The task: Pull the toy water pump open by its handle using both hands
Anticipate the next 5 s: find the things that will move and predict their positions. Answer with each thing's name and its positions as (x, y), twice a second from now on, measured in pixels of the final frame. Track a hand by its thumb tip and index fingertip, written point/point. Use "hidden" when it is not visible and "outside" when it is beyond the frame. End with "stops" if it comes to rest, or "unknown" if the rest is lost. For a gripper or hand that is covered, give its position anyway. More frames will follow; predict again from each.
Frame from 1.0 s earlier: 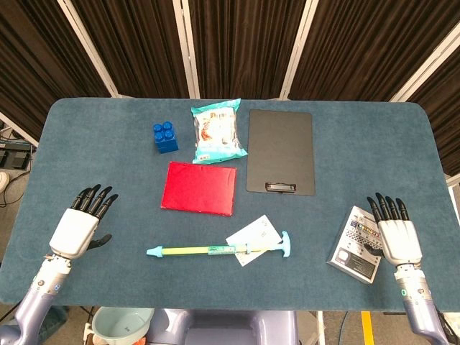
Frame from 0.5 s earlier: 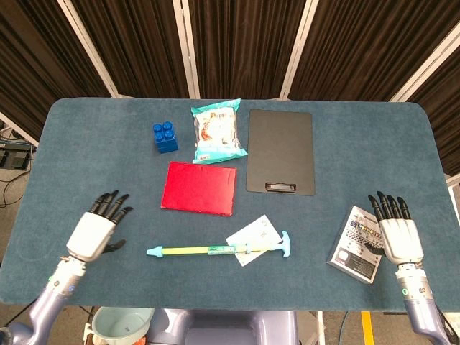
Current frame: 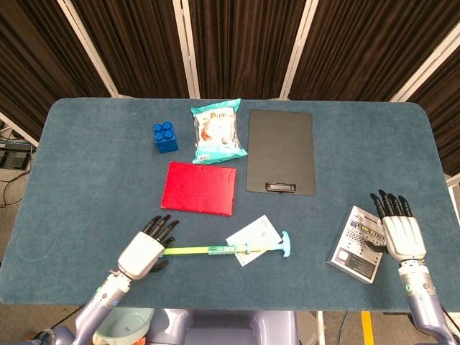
toy water pump: (219, 249) (219, 249) (219, 248) (219, 247) (217, 244) (212, 233) (217, 227) stops
left robot hand: (167, 262)/(174, 239) (180, 261)/(187, 241) (176, 256)/(184, 234) (176, 254)/(183, 234) (174, 251)/(180, 232) (169, 242)/(172, 224) (179, 239)/(180, 222) (179, 239)/(180, 222) (180, 241)/(180, 223) (180, 241)/(180, 224) (176, 243)/(175, 226)
right robot hand: (366, 241)/(372, 194) (373, 241)/(382, 191) (375, 239)/(384, 190) (376, 237)/(386, 189) (375, 237)/(385, 188) (363, 238)/(369, 192) (321, 243)/(321, 205) (281, 241)/(278, 206) (267, 234)/(263, 209) (264, 228)/(263, 213) (270, 224)/(270, 208)

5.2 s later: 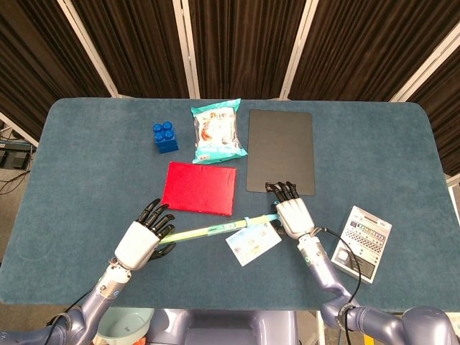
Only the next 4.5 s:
toy water pump: (215, 229) (215, 228) (217, 224) (218, 220) (220, 215) (222, 211) (226, 210) (230, 211) (233, 219) (234, 224)
left robot hand: (175, 244)/(173, 227) (171, 245)/(168, 228) (164, 247)/(161, 230) (158, 249)/(153, 234) (152, 252)/(147, 236) (149, 254)/(144, 238) (148, 256)/(143, 241) (152, 254)/(153, 233) (151, 251)/(155, 215) (122, 238)/(121, 192)
right robot hand: (272, 223)/(273, 206) (275, 220)/(276, 201) (284, 212)/(283, 192) (291, 201)/(291, 181) (299, 190)/(302, 170) (310, 179)/(311, 155) (319, 169)/(320, 145) (317, 176)/(316, 140) (311, 197)/(305, 153) (312, 214)/(307, 169)

